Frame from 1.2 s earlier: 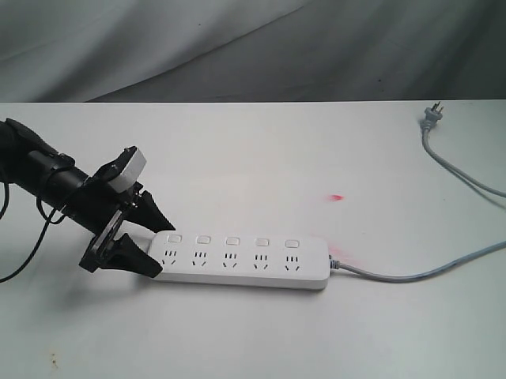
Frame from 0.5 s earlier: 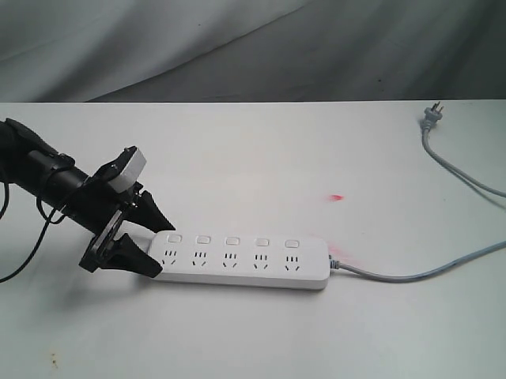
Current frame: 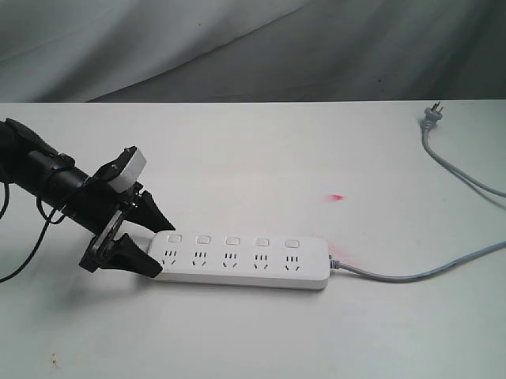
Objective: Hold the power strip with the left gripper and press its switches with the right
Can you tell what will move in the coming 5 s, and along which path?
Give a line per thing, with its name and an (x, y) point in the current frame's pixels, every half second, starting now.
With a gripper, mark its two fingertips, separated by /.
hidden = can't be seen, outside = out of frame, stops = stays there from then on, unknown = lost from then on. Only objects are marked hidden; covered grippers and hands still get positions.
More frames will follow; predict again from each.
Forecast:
left gripper: (160, 272)/(174, 231) (160, 272)/(174, 231) (160, 272)/(174, 231) (160, 272)/(174, 231) (160, 272)/(174, 231) (160, 272)/(174, 231) (160, 272)/(174, 231) (156, 274)/(174, 225) (160, 223)/(170, 182) (157, 100)/(159, 96) outside

